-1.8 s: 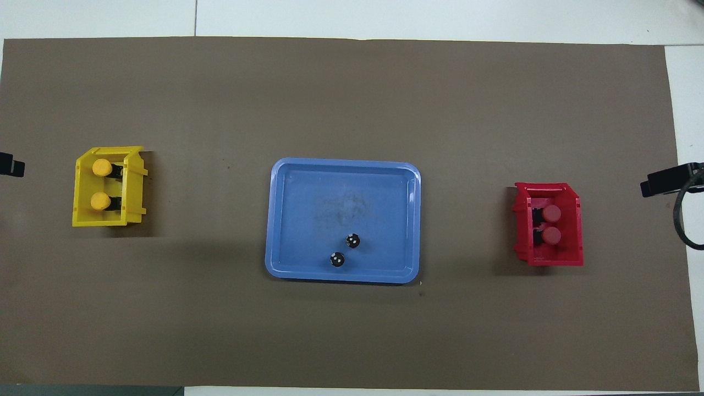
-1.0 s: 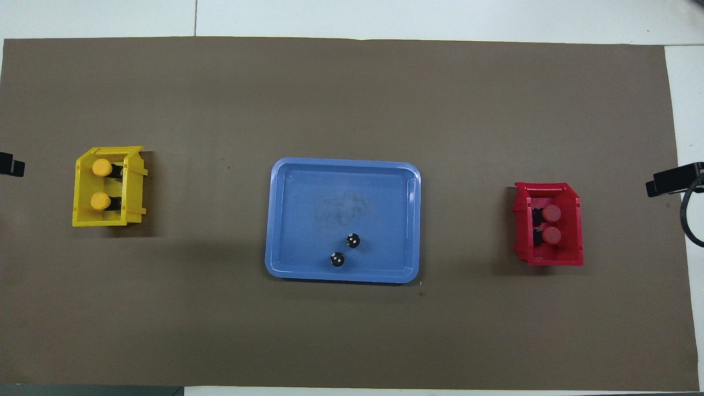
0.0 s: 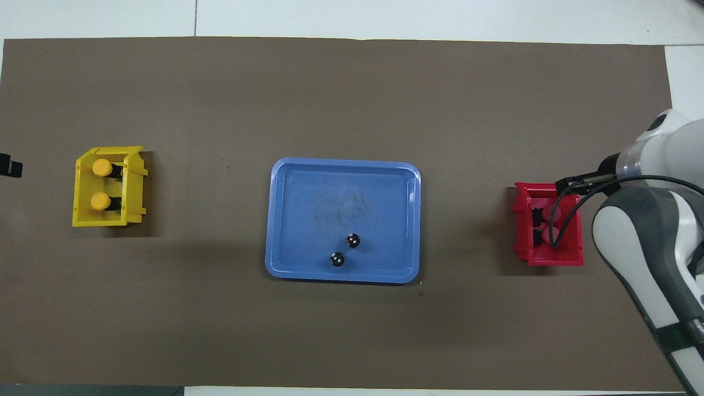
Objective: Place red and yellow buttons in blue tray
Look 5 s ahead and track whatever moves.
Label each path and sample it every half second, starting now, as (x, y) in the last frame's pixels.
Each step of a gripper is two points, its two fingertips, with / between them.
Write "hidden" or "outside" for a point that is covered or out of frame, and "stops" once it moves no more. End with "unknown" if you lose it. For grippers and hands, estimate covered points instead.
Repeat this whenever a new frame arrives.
red button: (548, 213) (548, 213) (548, 213) (548, 213) (552, 206) (500, 188) hidden hidden (357, 205) stops
yellow button: (106, 168) (106, 168) (106, 168) (106, 168) (106, 168) (106, 168) (106, 168) (106, 168) (106, 168) (99, 147) (238, 162)
robot's left gripper: (12, 169)/outside (6, 165)/outside (8, 176)/outside (4, 178)/outside outside (64, 155)/(26, 157) (99, 155)/(71, 155) (109, 164)/(82, 164) (114, 164)/(96, 165) (87, 141)/(67, 142) (255, 152)/(236, 155)
robot's right gripper: (588, 186)/(559, 190) (572, 197)/(545, 200) (567, 206)/(542, 208) (564, 212)/(540, 214) (563, 209)/(545, 210) (517, 177)/(496, 177) (379, 212)/(361, 209) (370, 208)/(353, 205) (378, 201)/(347, 195) (516, 179)/(479, 179) (589, 215)/(558, 219)

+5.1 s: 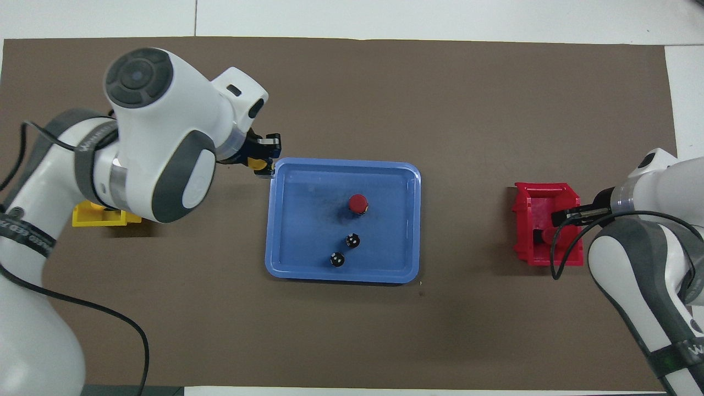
red button: (548, 235) (548, 235) (548, 234) (547, 216) (546, 202) hidden hidden hidden (395, 201) stops
yellow button: (260, 165) (299, 189) (319, 199) stops
yellow button: hidden hidden (104, 201) (104, 201) (104, 201) (104, 201) (95, 197) (128, 177) (238, 173) (288, 195) (289, 201)
robot's left gripper: (269, 157)/(250, 159) (326, 189)/(309, 192) (330, 194)/(293, 200) (189, 171)/(139, 178) (95, 179)/(58, 182) (109, 191)/(76, 194) (108, 198)/(90, 199) (87, 161)/(64, 164) (260, 165)/(241, 168) (295, 189)/(278, 192) (302, 188)/(266, 195)
robot's right gripper: (586, 216)/(555, 220) (569, 226)/(543, 230) (565, 231)/(540, 235) (562, 230)/(544, 233) (528, 186)/(507, 187) (408, 196)/(389, 195) (406, 199)/(388, 198) (424, 194)/(386, 193) (557, 151)/(503, 148) (678, 165)/(611, 167) outside/(665, 175)

